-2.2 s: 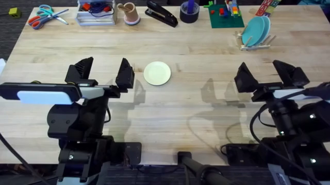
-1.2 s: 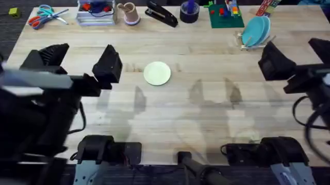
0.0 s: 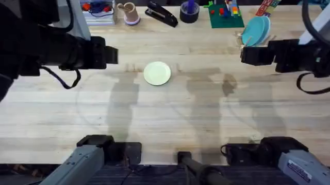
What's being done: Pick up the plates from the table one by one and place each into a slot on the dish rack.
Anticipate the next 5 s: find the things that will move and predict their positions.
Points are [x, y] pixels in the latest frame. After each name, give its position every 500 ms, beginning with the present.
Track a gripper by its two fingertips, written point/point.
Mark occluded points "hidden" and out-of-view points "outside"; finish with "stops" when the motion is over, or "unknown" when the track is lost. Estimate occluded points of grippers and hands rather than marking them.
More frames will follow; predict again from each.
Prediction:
robot's left gripper: [107, 57]/[111, 58] [130, 54]/[130, 54] [138, 51]/[138, 51] [145, 65]/[145, 65] [150, 68]/[150, 68] [153, 73]/[153, 73] stops
robot's right gripper: [245, 54]/[273, 52] [245, 54]/[273, 52] [245, 54]/[273, 52] [245, 54]/[273, 52] [245, 54]/[273, 52] [245, 54]/[273, 53] [243, 55]/[271, 53] [209, 50]/[232, 47] [180, 55]/[198, 54] [165, 63]/[181, 62] [160, 66]/[174, 67]

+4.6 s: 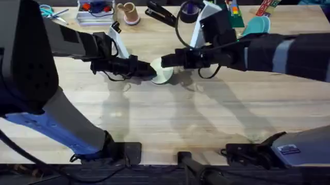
pale green plate: [161, 70] [161, 70] [161, 70] [160, 70] [165, 65] [189, 56] [233, 48] [282, 26] [316, 5] [318, 0] [315, 0]
robot's left gripper: [155, 73]/[155, 73] [155, 73]/[155, 73] [155, 73]/[155, 73] [155, 73]/[155, 73] [154, 73]/[154, 73] [142, 69]/[142, 69] [135, 54]/[135, 54] [119, 42]/[147, 50] stops
robot's right gripper: [164, 64]/[180, 64] [160, 66]/[174, 67] [158, 68]/[171, 69] [165, 70]/[165, 70] [165, 69]/[165, 69] [194, 56]/[194, 56] [239, 47]/[239, 47] [290, 26]/[290, 26] outside outside outside

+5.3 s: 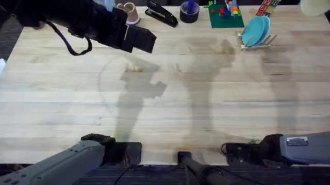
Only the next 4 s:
pale green plate: [316, 1] [322, 3] [303, 9] [290, 16] [278, 24] [265, 31] stops
robot's right gripper: outside outside [312, 4]/[312, 4] [293, 15]/[293, 15] [280, 18]/[280, 18] [269, 27]/[269, 27] [267, 28]/[268, 28] [265, 29]/[270, 29] [282, 13]/[288, 13]

